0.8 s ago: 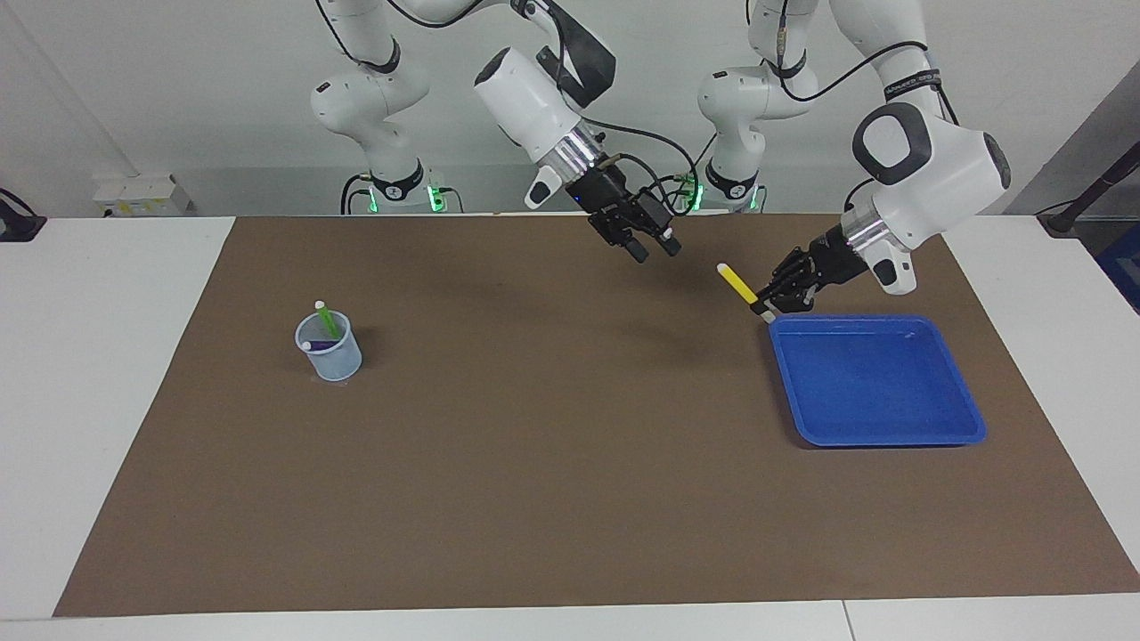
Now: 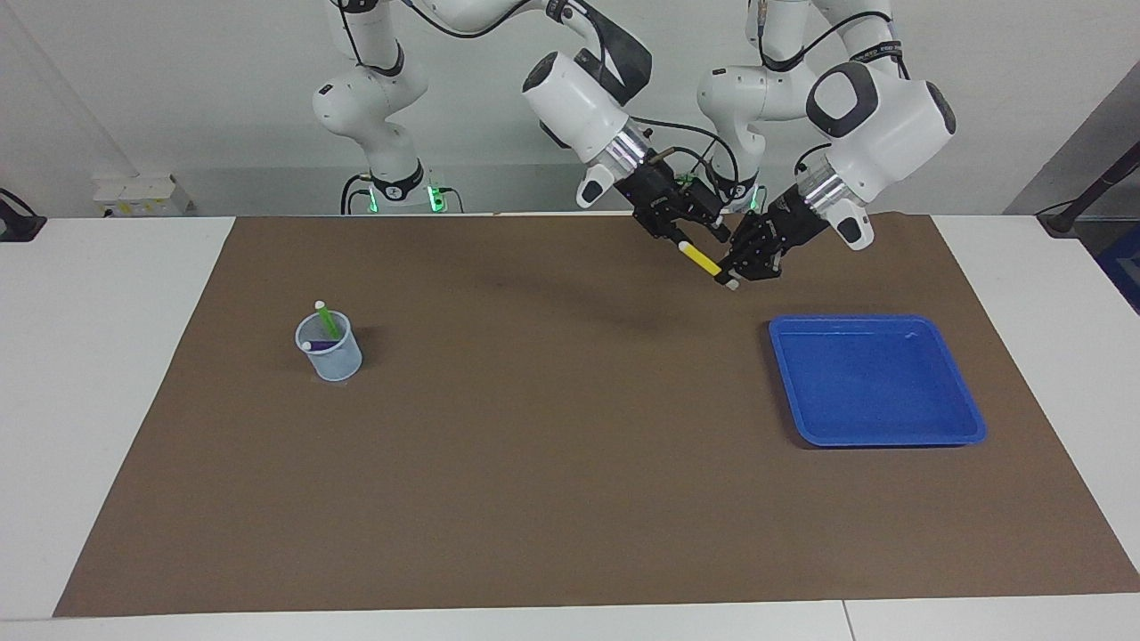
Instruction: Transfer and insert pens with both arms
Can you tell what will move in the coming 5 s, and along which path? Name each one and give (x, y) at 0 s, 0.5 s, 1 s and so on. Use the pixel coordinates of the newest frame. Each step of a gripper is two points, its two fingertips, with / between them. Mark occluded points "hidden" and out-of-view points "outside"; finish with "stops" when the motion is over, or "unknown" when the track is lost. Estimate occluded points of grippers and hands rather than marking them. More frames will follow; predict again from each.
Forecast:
yellow pen: (709, 265) (709, 262) (709, 260) (709, 260) (705, 265) (679, 285) (617, 294) (502, 286) (375, 283) (321, 308) (320, 316)
robot's left gripper: (721, 282)/(719, 275) (721, 277)/(719, 270) (722, 276)/(719, 269) (724, 276)/(721, 269) (730, 285)/(720, 253) (731, 283)/(728, 252) (779, 275)/(798, 255) (845, 263)/(876, 247) (858, 270)/(891, 254) (856, 270)/(890, 256) (883, 253)/(924, 240)
robot's right gripper: (691, 249)/(726, 239) (691, 257)/(721, 247) (698, 259)/(716, 253) (702, 260)/(711, 257) (701, 261)/(709, 259) (673, 285)/(681, 282) (620, 299)/(631, 295) (510, 294)/(520, 290) (367, 286)/(378, 281) (313, 310)/(324, 304) (311, 313)/(321, 308)

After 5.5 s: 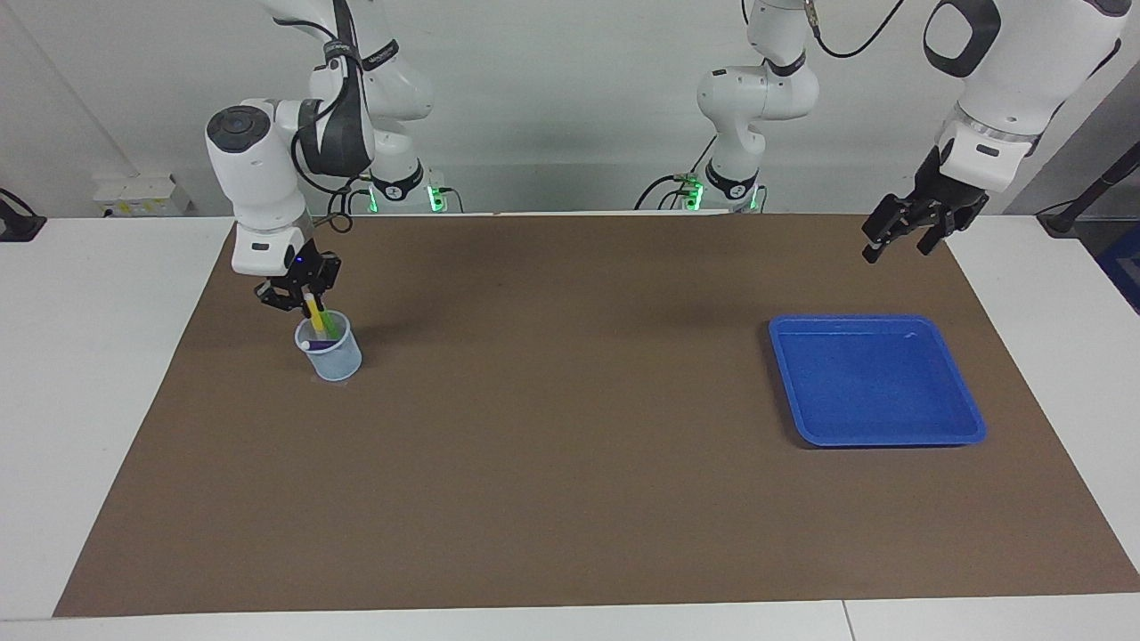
yellow pen: (319, 324) (331, 344) stops
robot's right gripper: (308, 316)/(319, 310) (297, 320)/(328, 303) (307, 300)/(340, 285) (340, 259)/(381, 246) (318, 219)/(381, 201) (291, 241)/(359, 224) (283, 245)/(350, 231) (258, 249)/(326, 238) stops

